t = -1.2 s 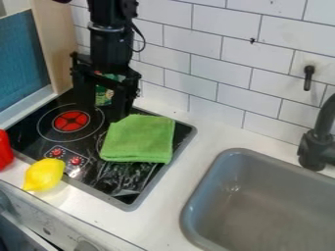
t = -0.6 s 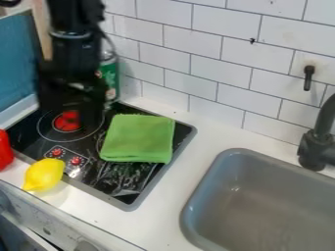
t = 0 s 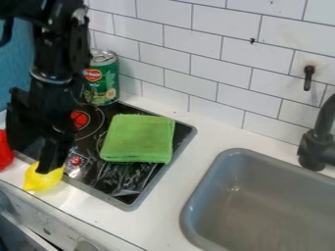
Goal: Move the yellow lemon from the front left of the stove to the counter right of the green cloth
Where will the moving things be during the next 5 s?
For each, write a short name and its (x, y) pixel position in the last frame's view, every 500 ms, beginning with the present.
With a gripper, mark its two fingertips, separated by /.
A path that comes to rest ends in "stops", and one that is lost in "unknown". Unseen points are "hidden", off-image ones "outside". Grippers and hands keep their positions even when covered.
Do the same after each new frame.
yellow lemon: (44, 175) (44, 175) (44, 175) (43, 174) (51, 154) (124, 146) (175, 139) (192, 135) (197, 139) (198, 139) (200, 138)
black robot gripper: (14, 149)/(45, 172) (14, 161)/(45, 181) (23, 169)/(50, 187) (25, 171)/(49, 187) (37, 151)/(61, 166) (109, 146)/(136, 157) (161, 141)/(188, 149) (178, 138)/(205, 145) (168, 139)/(198, 148) (133, 132)/(168, 143) (99, 125)/(139, 139)

